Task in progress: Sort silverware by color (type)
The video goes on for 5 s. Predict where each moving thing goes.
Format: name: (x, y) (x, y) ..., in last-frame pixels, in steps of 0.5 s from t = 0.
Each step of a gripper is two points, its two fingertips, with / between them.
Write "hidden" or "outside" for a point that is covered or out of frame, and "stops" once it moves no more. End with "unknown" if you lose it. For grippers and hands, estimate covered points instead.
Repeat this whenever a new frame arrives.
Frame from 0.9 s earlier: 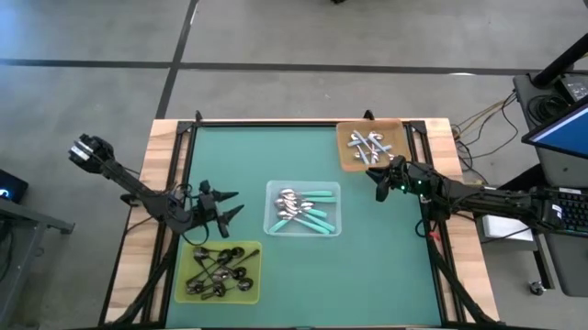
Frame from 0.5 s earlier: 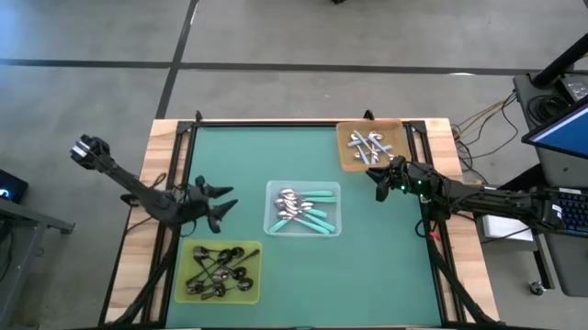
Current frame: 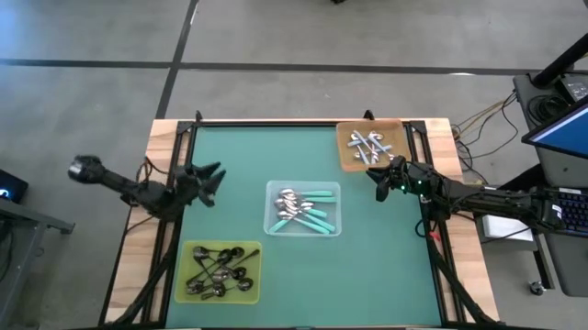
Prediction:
robot's left gripper: (221, 165)/(226, 172) (194, 133)/(202, 134) (169, 124)/(176, 121) stops

